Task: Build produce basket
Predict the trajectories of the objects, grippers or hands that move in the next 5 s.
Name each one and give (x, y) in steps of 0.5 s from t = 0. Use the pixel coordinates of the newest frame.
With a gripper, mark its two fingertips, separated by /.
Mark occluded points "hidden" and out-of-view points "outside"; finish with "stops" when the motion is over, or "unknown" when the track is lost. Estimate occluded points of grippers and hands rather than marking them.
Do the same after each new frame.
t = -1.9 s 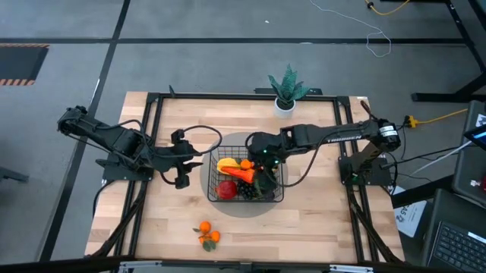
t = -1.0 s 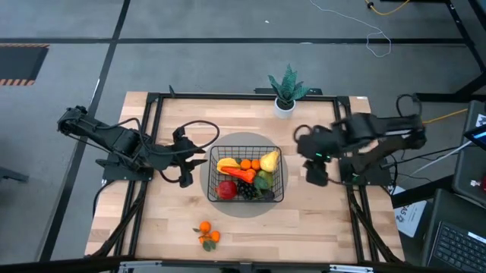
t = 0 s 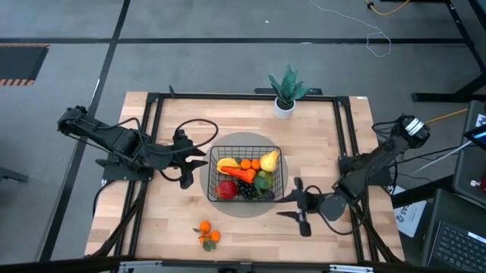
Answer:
tangerine cluster with leaves: (207, 236) (207, 236) (207, 236) (207, 236) (207, 236) (207, 236) (207, 236) (208, 236) (211, 236) (228, 234) (244, 233)
robot's left gripper: (207, 155)/(209, 162) (199, 202)/(197, 208) (192, 230)/(191, 237) (194, 231)/(196, 237) (202, 234)/(203, 240) (201, 235)/(202, 241) (202, 234)/(203, 240) (202, 236)/(204, 242) (202, 237)/(203, 242) (211, 244)/(211, 244) (233, 241)/(233, 241)
robot's right gripper: (277, 213)/(276, 204) (275, 211)/(274, 202) (279, 221)/(277, 211) stops

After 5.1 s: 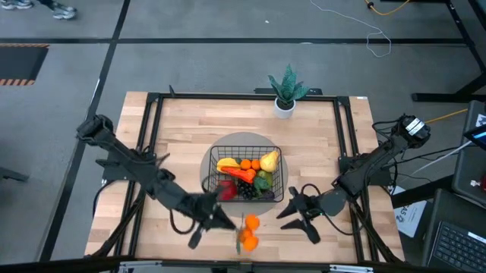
tangerine cluster with leaves: (248, 233) (251, 182) (247, 160) (247, 156) (246, 162) (239, 178) (235, 184) stops
robot's left gripper: (235, 231)/(235, 231) (243, 177)/(243, 177) (241, 160)/(241, 160) (241, 154)/(241, 154) (241, 160)/(241, 160) (232, 175)/(232, 175) (232, 174)/(232, 177) (232, 175)/(232, 178) (232, 175)/(232, 178) (230, 176)/(230, 179) (210, 168)/(209, 171)
robot's right gripper: (281, 228)/(278, 219) (283, 231)/(278, 221) (282, 224)/(278, 215) (277, 209)/(277, 200) (281, 216)/(279, 208) stops

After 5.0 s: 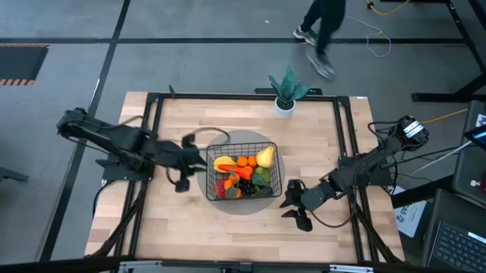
robot's left gripper: (210, 168)/(209, 171) (201, 159)/(201, 163) (198, 153)/(198, 157) (194, 153)/(194, 156) (196, 155)/(195, 158) stops
robot's right gripper: (281, 216)/(280, 208) (294, 214)/(289, 205) (326, 195)/(318, 186) (343, 184)/(335, 175) (352, 175)/(344, 166) (341, 174)/(334, 165) (321, 186)/(317, 177) (312, 194)/(307, 186) (315, 193)/(310, 185) (313, 183)/(311, 174) (313, 181)/(311, 172)

